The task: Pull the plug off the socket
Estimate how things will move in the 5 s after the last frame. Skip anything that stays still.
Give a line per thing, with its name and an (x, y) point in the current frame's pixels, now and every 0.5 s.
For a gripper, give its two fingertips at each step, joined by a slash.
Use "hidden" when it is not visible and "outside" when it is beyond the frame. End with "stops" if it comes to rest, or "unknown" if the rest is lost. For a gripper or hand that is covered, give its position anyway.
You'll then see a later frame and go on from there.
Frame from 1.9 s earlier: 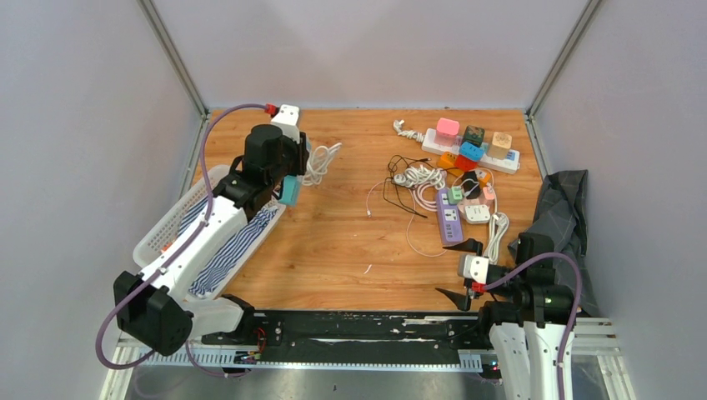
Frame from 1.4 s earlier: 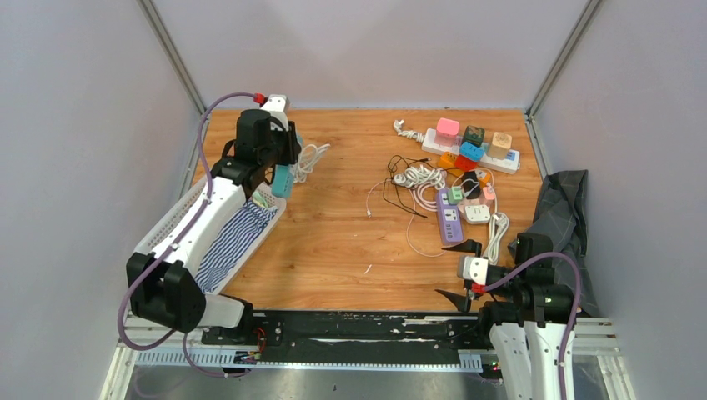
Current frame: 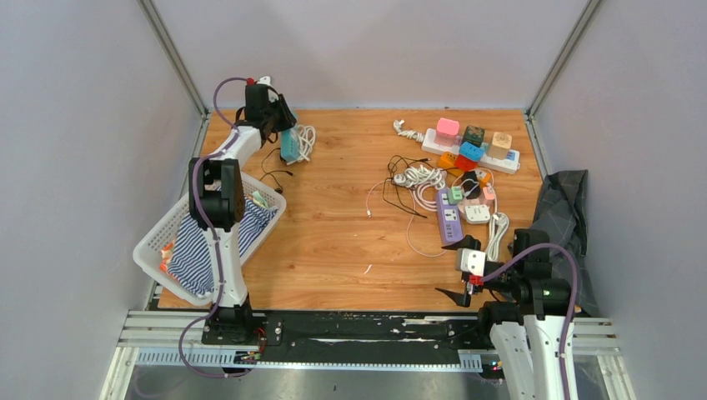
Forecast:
teal power strip: (288, 141) (279, 150) (264, 155) (259, 155) stops
robot's left gripper: (287, 122)/(294, 119) (270, 131)/(294, 119) (261, 123)/(285, 108) (266, 117)/(289, 102) (306, 128)/(330, 122) (329, 195)/(354, 204) (322, 207)/(351, 220) (321, 221)/(352, 234) (322, 224)/(353, 237) stops
robot's right gripper: (436, 286)/(441, 248) (436, 285)/(442, 247) (436, 285)/(442, 247) (436, 285)/(442, 247) (436, 286)/(443, 247) (437, 275)/(446, 239) (445, 242)/(462, 216) (447, 208)/(472, 194) (440, 227)/(461, 216) (440, 237)/(459, 227) (445, 236)/(459, 228)

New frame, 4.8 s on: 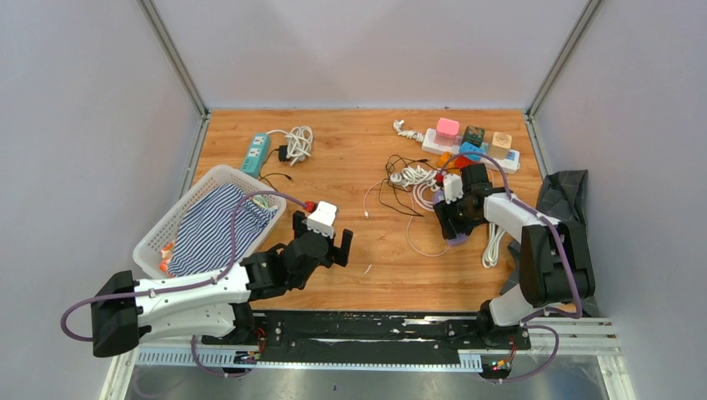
purple power strip: (449, 218) (450, 220) (444, 213) (433, 218) (418, 233) (410, 250) (409, 260) stops
green plug: hidden (445, 193) (440, 188) (427, 195) (407, 212) (396, 230) (394, 242) stops
thin black cable: (403, 183) (400, 181) (397, 178) (391, 180) (381, 184) (376, 189) (373, 193) stops
robot's left gripper: (318, 225)/(350, 237) (318, 226)/(349, 238) (318, 225)/(350, 237) (318, 226)/(350, 237) (319, 225)/(350, 237) (320, 225)/(351, 237) (321, 226)/(353, 238) (324, 230)/(353, 245) (324, 236)/(351, 251) (353, 236)/(378, 252) (370, 241)/(396, 256)
robot's right gripper: (444, 236)/(459, 228) (446, 234)/(460, 227) (447, 226)/(460, 219) (438, 223)/(450, 216) (423, 240)/(433, 230) (418, 261)/(424, 248) (421, 272)/(423, 258) (424, 280)/(426, 252) (428, 272)/(427, 240) (430, 264)/(433, 230) (432, 259)/(439, 228)

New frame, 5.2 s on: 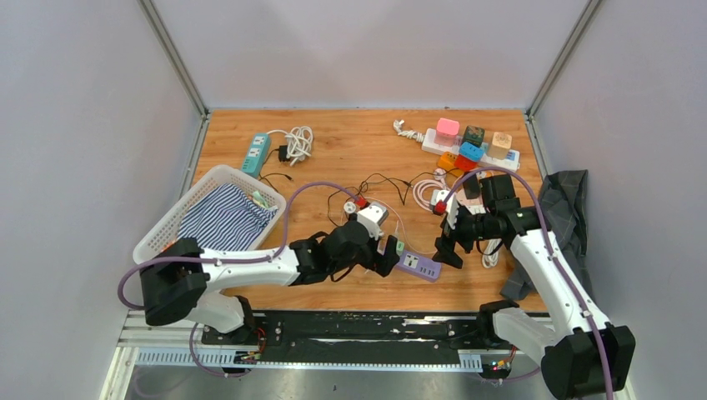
robot's left gripper: (374, 241)/(399, 257) (379, 241)/(404, 256) (384, 240)/(408, 255) (386, 240)/(409, 256) (387, 241)/(409, 256) (387, 240)/(409, 255) (389, 240)/(409, 254) (393, 243)/(405, 250) stops
robot's right gripper: (433, 258)/(440, 227) (433, 257)/(441, 227) (434, 258)/(442, 228) (434, 258)/(442, 228) (434, 258)/(442, 229) (434, 258)/(442, 229) (434, 258)/(443, 229) (434, 258)/(443, 229) (434, 259)/(441, 229) (433, 271)/(435, 236) (433, 276)/(434, 240)

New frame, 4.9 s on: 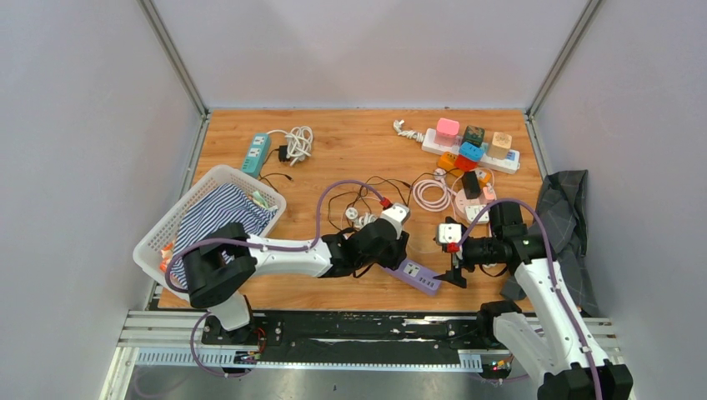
green plug: hidden hidden hidden hidden hidden (392, 217) (373, 190) (354, 172) hidden hidden hidden
robot's left gripper: (394, 247)/(406, 254) (396, 247)/(407, 253) (397, 242)/(409, 247) (396, 238)/(409, 242) (397, 236)/(410, 240) (392, 212)/(404, 220) (370, 184)/(381, 192) (347, 166)/(360, 172) (325, 165)/(339, 168) (311, 167)/(325, 170) (295, 173)/(307, 176)

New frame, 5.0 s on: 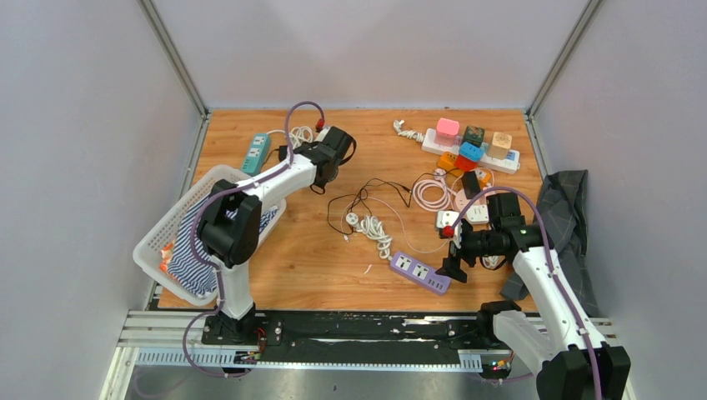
robot's left gripper: (294, 173)/(307, 176) (287, 175)/(298, 179) (280, 175)/(302, 184) (300, 166)/(331, 173) (360, 201)/(380, 220) (412, 262)/(406, 300) (416, 264)/(408, 297) (422, 260)/(414, 292) (419, 258)/(412, 287) (419, 264)/(413, 284) (420, 266)/(414, 283)

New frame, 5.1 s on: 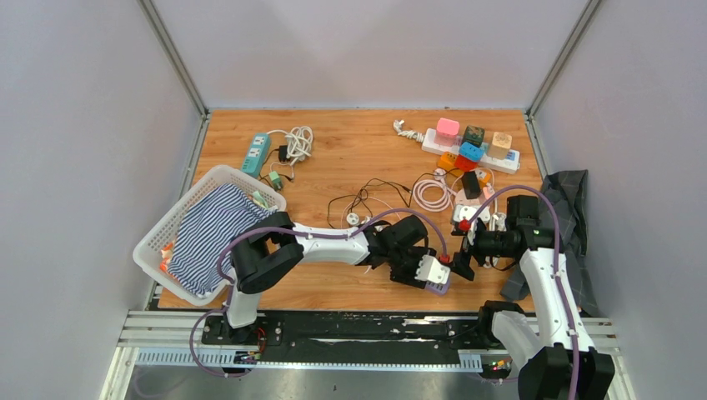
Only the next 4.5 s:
purple power strip: (419, 276) (419, 275) (420, 274) (421, 273) (420, 248) (419, 223) (407, 195) (372, 162) (342, 136) (326, 125)
thin black cable: (370, 201) (371, 205) (372, 211) (373, 216) (371, 227) (369, 238) (368, 244) (369, 239) stops
robot's left gripper: (420, 267)/(415, 283) (415, 270)/(410, 286) (416, 269)/(411, 286) (414, 262)/(412, 281) (405, 235)/(408, 253) (408, 226)/(414, 241) (405, 196)/(415, 209) (370, 164)/(384, 172) (327, 142)/(342, 144) (321, 115)/(336, 115)

